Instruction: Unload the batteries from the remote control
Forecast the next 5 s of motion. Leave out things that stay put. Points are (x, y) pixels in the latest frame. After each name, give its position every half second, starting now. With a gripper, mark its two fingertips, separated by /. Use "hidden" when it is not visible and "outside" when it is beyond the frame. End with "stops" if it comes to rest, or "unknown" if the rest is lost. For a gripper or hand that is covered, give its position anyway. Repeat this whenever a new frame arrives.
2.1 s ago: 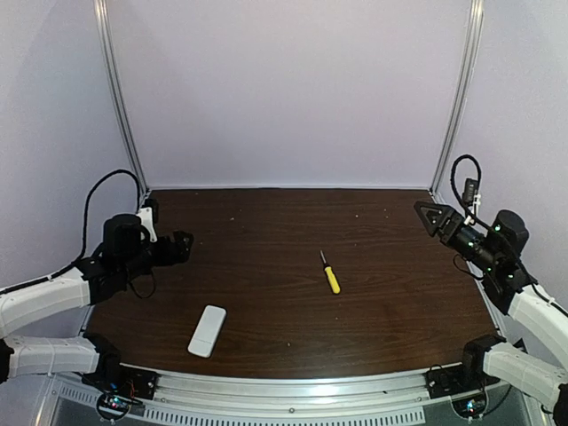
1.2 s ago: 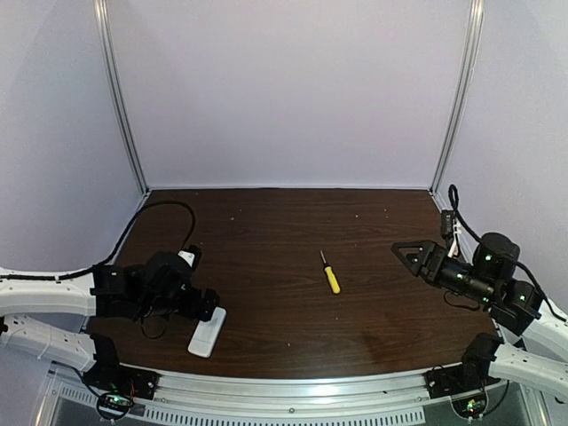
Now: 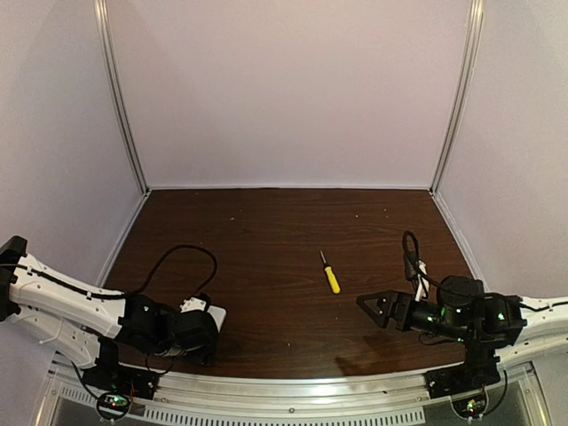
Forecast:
white remote control: (207, 331) (210, 331) (217, 330) (237, 313) (272, 289) (282, 285) (293, 299) (301, 307) stops
white battery cover: hidden hidden hidden hidden hidden (262, 298) (271, 308) (277, 315) stops
robot's left gripper: (190, 337)/(216, 347) (196, 342)/(216, 349) (200, 342)/(220, 351) (216, 322)/(236, 335) (249, 292)/(265, 309) (263, 286)/(274, 307) (276, 300)/(283, 322) (282, 305)/(286, 328) stops
robot's right gripper: (358, 301)/(378, 303) (355, 314)/(374, 314) (349, 323)/(371, 321) (344, 318)/(371, 311) (331, 291)/(363, 282) (320, 295)/(344, 287) (310, 301)/(330, 295) (309, 305)/(331, 301) (306, 307)/(324, 308) (304, 307)/(318, 311) (303, 299)/(313, 304)

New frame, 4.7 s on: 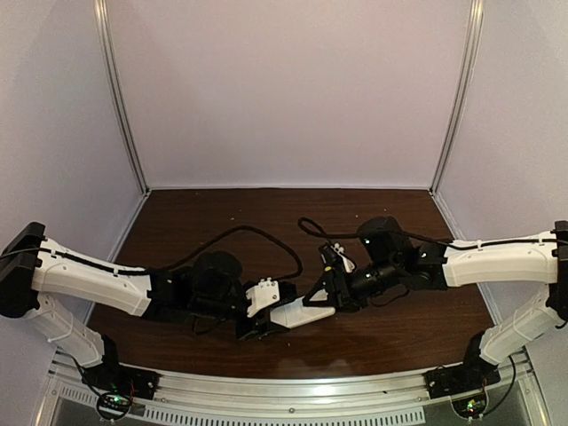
white remote control: (303, 310) (303, 311) (302, 311) (302, 311) (301, 309) (304, 314) (309, 313) (313, 302) (310, 287) (326, 270) (337, 279)
white battery cover: (279, 317) (279, 318) (279, 319) (279, 319) (278, 318) (281, 322) (285, 319) (288, 305) (284, 286) (299, 265) (311, 274)
robot's left gripper: (284, 305)/(287, 329) (284, 306)/(287, 329) (284, 307)/(287, 330) (283, 307)/(287, 330) (283, 307)/(286, 330) (281, 304)/(285, 328) (266, 273)/(282, 312) (249, 258)/(276, 287) (240, 257)/(267, 277) (246, 248)/(269, 259) (273, 264)/(293, 273)
robot's right gripper: (304, 302)/(316, 307) (303, 300)/(312, 305) (305, 306)/(313, 310) (306, 309)/(312, 312) (306, 310)/(309, 311) (305, 309)/(308, 311) (311, 312)/(314, 313) (319, 303)/(321, 304) (316, 285)/(317, 286) (337, 272)/(338, 273) (345, 284)/(346, 286)

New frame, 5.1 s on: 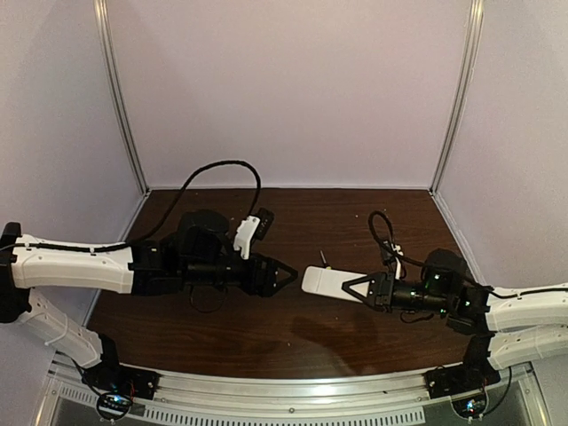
white remote control: (337, 285) (323, 292) (319, 292) (318, 290) stops
white battery cover: (311, 280) (297, 289) (293, 289) (292, 288) (290, 288) (289, 288) (288, 288) stops
robot's left gripper: (277, 266)/(297, 275) (281, 272)/(300, 281) (281, 280)/(298, 288) (285, 279)/(298, 285) (287, 280)/(298, 286) (289, 279)/(298, 283) (289, 279)/(296, 282) (284, 279)/(298, 285) (281, 283)/(295, 290) stops
robot's right gripper: (343, 287)/(344, 288) (329, 295)/(330, 296) (326, 294)/(327, 295) (325, 292)/(325, 293) stops

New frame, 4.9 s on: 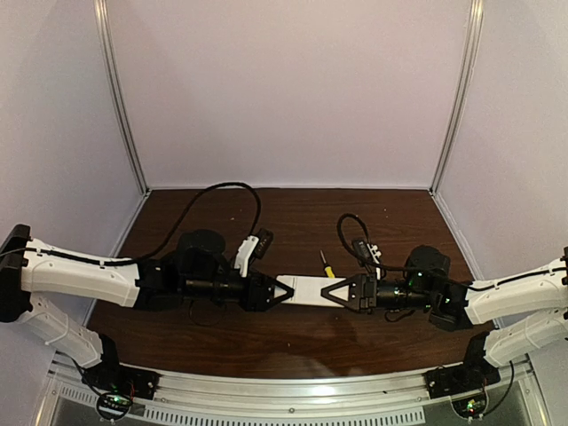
white remote control: (314, 291) (314, 291) (314, 291) (313, 294) (312, 296) (312, 297) (312, 298) (312, 302) stops
white battery cover: (285, 289) (285, 289) (283, 288) (280, 289) (278, 290) (267, 288) (256, 286) hidden hidden (197, 291) (197, 291)
robot's left gripper: (283, 287)/(292, 292) (280, 286)/(288, 291) (279, 284)/(285, 288) (278, 286)/(282, 288) (278, 290)/(280, 291) (273, 284)/(274, 285) (245, 285)/(247, 286) (218, 287)/(220, 288) (198, 289)/(200, 290) (196, 290)/(198, 291) (194, 289)/(206, 294)
robot's right gripper: (321, 293)/(322, 295) (322, 293)/(322, 295) (322, 293)/(322, 294) (321, 294)/(322, 296) (319, 298)/(320, 299) (318, 300)/(319, 301) (318, 300)/(320, 301) (317, 303)/(319, 304) stops

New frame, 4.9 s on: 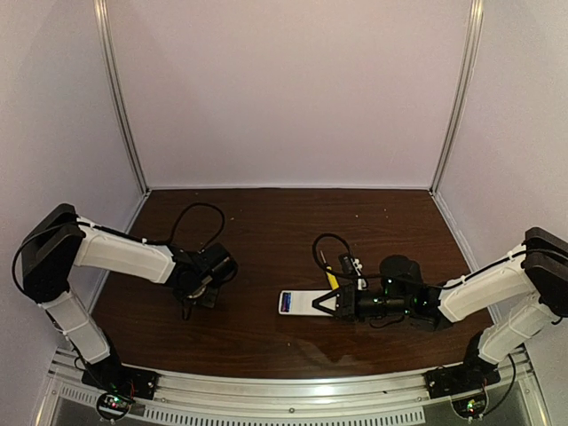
white remote control: (310, 303) (309, 302) (309, 310) (315, 313) (320, 313) (314, 316) (305, 318) (298, 319) (294, 317) stops
robot's left gripper: (195, 290)/(205, 294) (191, 282)/(211, 288) (196, 252)/(225, 267) (223, 252)/(245, 286) (250, 276)/(257, 320) (266, 294)/(270, 336) (272, 299)/(274, 340) (274, 302)/(275, 339) (275, 303)/(276, 337) (275, 306)/(275, 333) (273, 309)/(274, 335)
robot's right gripper: (314, 304)/(316, 305) (313, 303)/(315, 304) (313, 310)/(315, 311) (320, 315)/(322, 316) (327, 313)/(329, 315) (320, 317)/(322, 319) (311, 318)/(313, 320) (305, 321)/(307, 322) (299, 319)/(302, 320) (299, 316)/(301, 317) (302, 307)/(319, 311)

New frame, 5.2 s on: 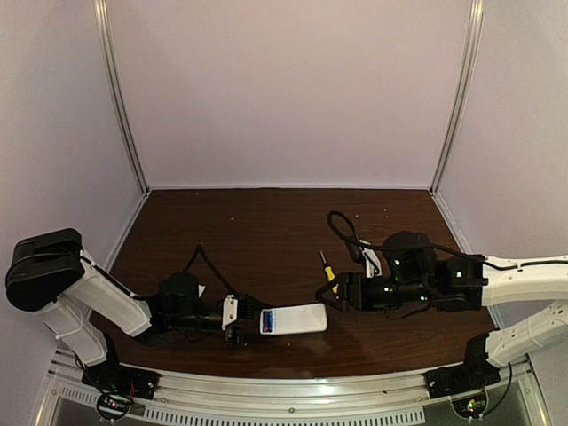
white remote control: (294, 319) (304, 320) (313, 320) stops
robot's left gripper: (276, 310)/(276, 336) (291, 313)/(290, 336) (298, 312)/(299, 334) (297, 315)/(298, 336) (296, 307)/(298, 342) (274, 281)/(284, 320) (246, 264)/(264, 298) (245, 259)/(263, 292) (261, 277)/(269, 308) (296, 322)/(290, 349) (301, 341)/(295, 361)
robot's right gripper: (316, 296)/(336, 297) (341, 287)/(365, 286) (343, 286)/(368, 284) (341, 287)/(366, 284) (334, 288)/(360, 282) (338, 282)/(361, 277) (331, 282)/(352, 279) (323, 282)/(340, 279) (324, 287)/(342, 284) (327, 294)/(336, 292) (325, 306)/(328, 305)

